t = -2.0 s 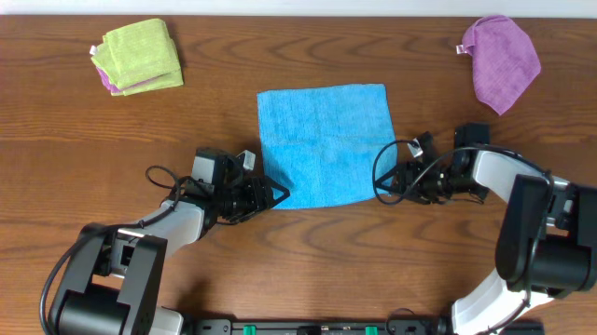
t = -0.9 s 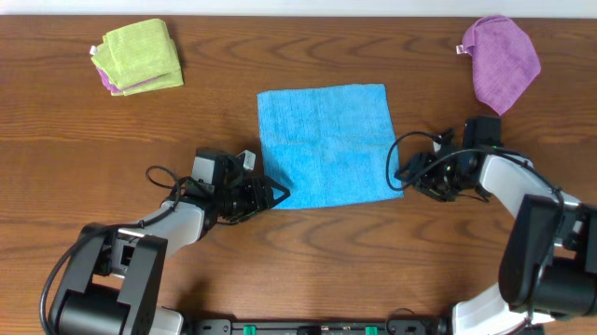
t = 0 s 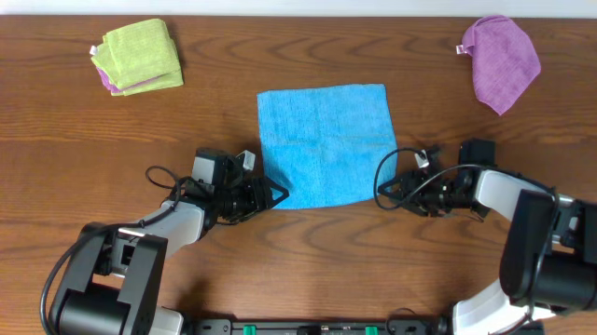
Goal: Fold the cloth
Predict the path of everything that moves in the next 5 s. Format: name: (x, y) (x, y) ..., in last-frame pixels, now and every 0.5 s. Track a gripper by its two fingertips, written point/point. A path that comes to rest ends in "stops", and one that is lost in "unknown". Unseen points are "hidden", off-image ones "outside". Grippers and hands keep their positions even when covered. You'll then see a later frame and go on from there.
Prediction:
robot's left gripper: (272, 203)/(287, 196) (274, 206)/(280, 202) (273, 205)/(286, 199) (273, 205)/(285, 199) (274, 205)/(284, 199) (273, 205)/(284, 199) (273, 204)/(282, 200) (273, 202)/(283, 198) (275, 199)/(276, 199) (278, 189)/(279, 189) (281, 161)/(281, 161)
robot's right gripper: (381, 193)/(390, 202) (374, 195)/(385, 205) (375, 192)/(390, 208) (384, 177)/(402, 191) (391, 180)/(404, 188) (385, 179)/(397, 186) (385, 180)/(397, 187) (383, 184)/(391, 188) (382, 191)/(384, 192) (383, 200)/(383, 200) (396, 181)/(396, 181)

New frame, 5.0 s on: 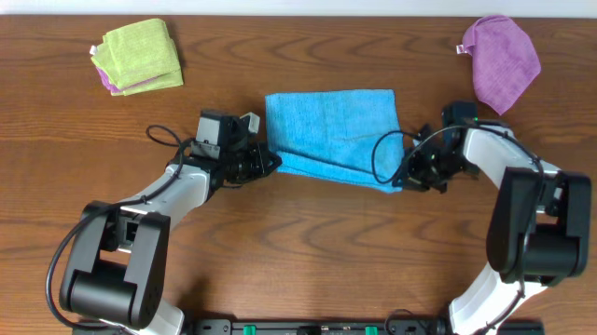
blue cloth: (335, 138) (332, 133) (332, 123) (332, 118) (332, 108) (331, 101) (330, 104) (331, 106) (332, 105) (336, 104) (338, 103)
robot's left gripper: (281, 161)/(281, 161) (280, 159)/(280, 159) (273, 129)/(274, 129) (269, 115)/(269, 115) (274, 88)/(274, 88) (267, 80)/(267, 80) (267, 95)/(267, 95) (268, 97)/(269, 97) (263, 95)/(264, 95) (264, 101)/(264, 101) (265, 82)/(265, 82)
robot's right gripper: (396, 181)/(396, 181) (389, 160)/(389, 160) (389, 132)/(389, 132) (382, 118)/(382, 118) (382, 96)/(382, 96) (379, 83)/(379, 83) (381, 98)/(381, 98) (382, 98)/(382, 98) (383, 103)/(383, 103) (374, 99)/(388, 103) (368, 84)/(395, 91)

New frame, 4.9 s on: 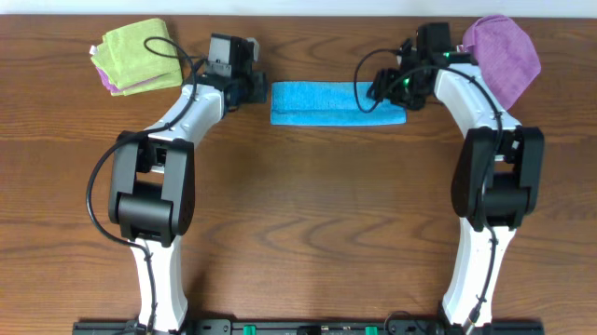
robot's left gripper: (265, 86)/(265, 86) (273, 80)/(273, 80) (286, 85)/(287, 85) (285, 86)/(286, 86) (284, 88)/(285, 88) (273, 93)/(298, 93) (284, 98)/(287, 98) (298, 88)/(299, 88) (291, 96)/(292, 96) (289, 105)/(290, 105) (271, 101)/(272, 101)
robot's right gripper: (368, 91)/(391, 98) (385, 81)/(394, 83) (391, 88)/(391, 88) (393, 103)/(393, 103) (379, 87)/(408, 89) (399, 60)/(441, 60) (418, 78)/(454, 76) (420, 78)/(452, 77) (422, 79)/(454, 77) (425, 80)/(459, 78) (408, 103)/(445, 103)

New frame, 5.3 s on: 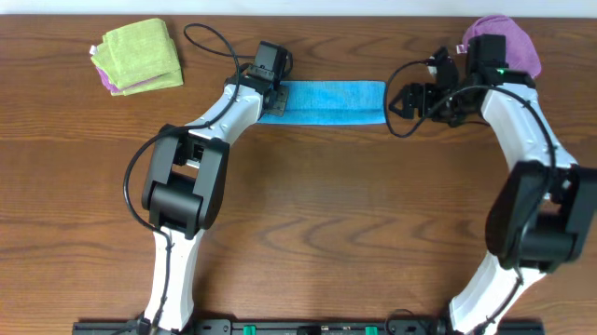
blue cloth: (322, 102) (321, 102) (320, 102) (319, 103) (319, 100) (318, 95) (303, 98) (300, 98) (298, 98) (279, 101) (269, 105)
robot's left gripper: (271, 101)/(272, 101) (273, 101)/(273, 101) (273, 102)/(273, 102) (273, 102)/(273, 102) (273, 102)/(273, 102) (274, 102)/(274, 102) (275, 102)/(276, 102) (276, 102)/(276, 102) (237, 53)/(238, 53) (223, 42)/(224, 42) (198, 58)/(198, 58)
robot's right gripper: (389, 105)/(419, 110) (377, 104)/(404, 111) (376, 97)/(401, 107) (352, 96)/(369, 105) (365, 108)/(365, 108) (357, 83)/(357, 83) (318, 89)/(318, 89) (313, 86)/(313, 86) (312, 81)/(312, 81) (284, 87)/(284, 87) (286, 90)/(286, 90)

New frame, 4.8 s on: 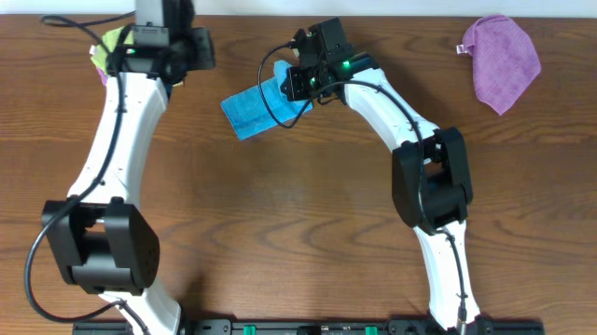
blue cloth: (269, 105) (270, 104) (271, 103) (271, 103) (269, 104) (266, 105) (262, 106) (259, 107) (256, 108) (251, 110) (250, 111)
robot's left gripper: (202, 45)/(203, 45) (213, 86)/(213, 86) (240, 109)/(241, 109) (242, 120)/(243, 120) (243, 123)/(243, 123) (243, 121)/(244, 121) (243, 121)/(244, 121) (226, 97)/(227, 97) (182, 68)/(183, 68) stops
robot's right gripper: (283, 89)/(283, 89) (294, 87)/(294, 87) (295, 88)/(295, 88) (295, 88)/(295, 88) (286, 89)/(286, 89) (269, 91)/(269, 91) (258, 97)/(258, 97) (258, 98)/(258, 98) (254, 100)/(254, 100) (237, 109)/(237, 109) (241, 115)/(241, 115)

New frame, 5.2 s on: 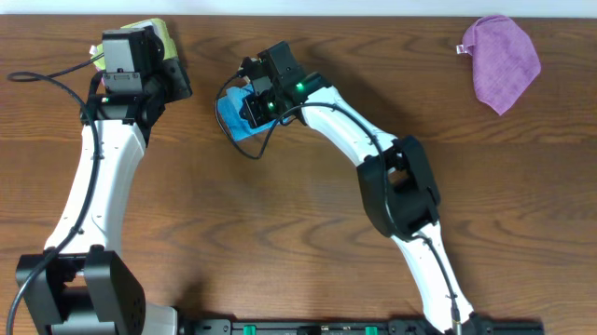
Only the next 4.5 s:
blue cloth: (250, 111) (252, 110) (250, 111) (249, 112) (250, 112) (250, 112) (250, 112) (251, 112) (257, 109) (263, 107)
robot's left gripper: (179, 70)/(180, 69) (179, 70)/(180, 69) (177, 66)/(178, 66) (167, 72)/(168, 72) (170, 87)/(171, 87) (183, 115)/(183, 115) (188, 125)/(198, 122) (206, 126)/(225, 115) (221, 123)/(241, 110) (238, 115)/(257, 106)
robot's right gripper: (242, 115)/(242, 115) (246, 113)/(246, 113) (229, 122)/(243, 116) (226, 120)/(242, 114) (309, 76)/(331, 69) (378, 80)/(426, 58) (462, 217)/(534, 199) (460, 225)/(529, 212) stops

